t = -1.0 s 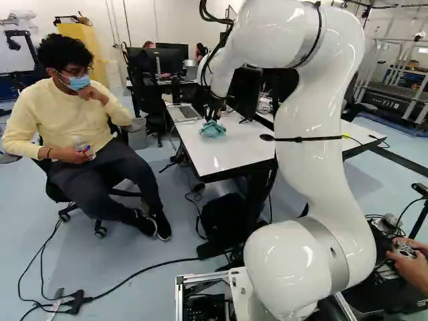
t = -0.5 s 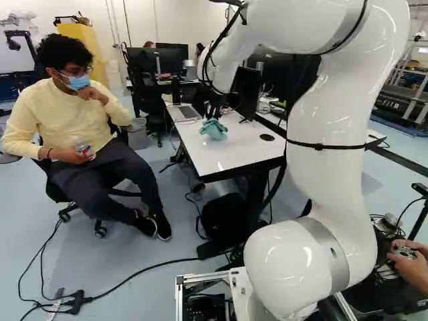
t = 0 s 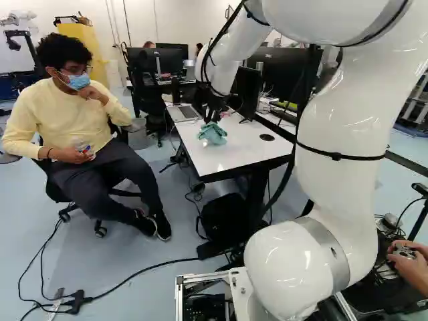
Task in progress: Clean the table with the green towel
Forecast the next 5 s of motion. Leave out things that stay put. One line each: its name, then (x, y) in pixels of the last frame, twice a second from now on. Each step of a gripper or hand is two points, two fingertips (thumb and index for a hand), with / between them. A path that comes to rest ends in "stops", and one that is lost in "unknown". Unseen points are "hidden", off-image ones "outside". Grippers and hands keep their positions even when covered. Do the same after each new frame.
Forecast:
green towel: (213, 133) (209, 134) (211, 132) (214, 131) (217, 129) (227, 127) (237, 127) (248, 127) (258, 126) (267, 126) (266, 133)
seated person's right hand (as seen in image): (82, 90)/(78, 93) (82, 90)/(78, 92) (81, 89)/(75, 92) (80, 89)/(72, 91) (80, 89)/(71, 89) (85, 87)/(80, 85) stops
operator's left hand: (409, 253)/(387, 256) (409, 253)/(387, 256) (412, 251)/(387, 255) (414, 249)/(388, 254) (416, 248)/(388, 253) (418, 248)/(389, 253) (418, 248)/(389, 253) (417, 248)/(391, 254) (416, 247)/(391, 254) (414, 246)/(391, 254) (412, 244)/(391, 251)
operator's right hand: (405, 245)/(391, 245) (405, 245)/(391, 245) (406, 244)/(392, 243) (407, 243)/(393, 242) (408, 242)/(395, 241) stops
robot's right gripper: (207, 129)/(210, 129) (204, 128)/(207, 128) (203, 127)/(206, 127) (204, 124)/(207, 124) (213, 122)/(216, 122) (223, 120)/(226, 121) (233, 119)/(236, 120) (244, 119)/(247, 119) (254, 119)/(258, 119) (264, 118)/(267, 119) (259, 117)/(274, 118)

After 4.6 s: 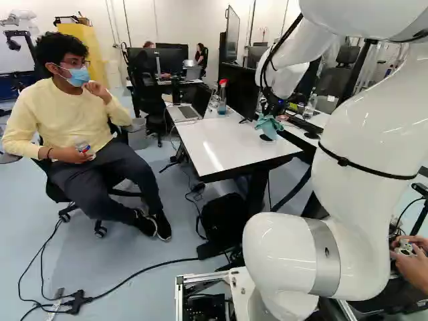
green towel: (269, 126) (265, 135) (263, 142) (263, 142) (263, 142) (263, 142) (263, 142) hidden hidden hidden hidden
seated person's right hand (as seen in image): (86, 86)/(82, 84) (86, 86)/(82, 84) (86, 86)/(82, 84) (86, 86)/(82, 85) (86, 86)/(81, 86) (86, 86)/(81, 86) (86, 86)/(81, 85) (86, 86)/(82, 85) (86, 86)/(82, 85) (85, 94)/(80, 95) (75, 124)/(69, 130)
operator's left hand: (413, 245)/(391, 253) (411, 244)/(391, 251) (410, 243)/(391, 249) outside outside (413, 260)/(401, 261) (411, 255)/(399, 261) (412, 255)/(399, 265) (415, 261)/(401, 271) outside outside
operator's right hand: (409, 239)/(396, 239) (409, 239)/(396, 238) (409, 238)/(397, 237) (411, 236)/(399, 236) (412, 235)/(400, 236) (412, 237)/(401, 238) (417, 242)/(408, 240) outside outside outside outside
robot's right gripper: (264, 118)/(268, 119) (259, 117)/(274, 118) (254, 116)/(281, 117) (252, 117)/(279, 118) (248, 119)/(274, 120) (241, 123)/(267, 124) (233, 130)/(259, 130) (226, 137)/(254, 137) (223, 142)/(251, 142) (221, 146)/(250, 144) (221, 146)/(250, 145)

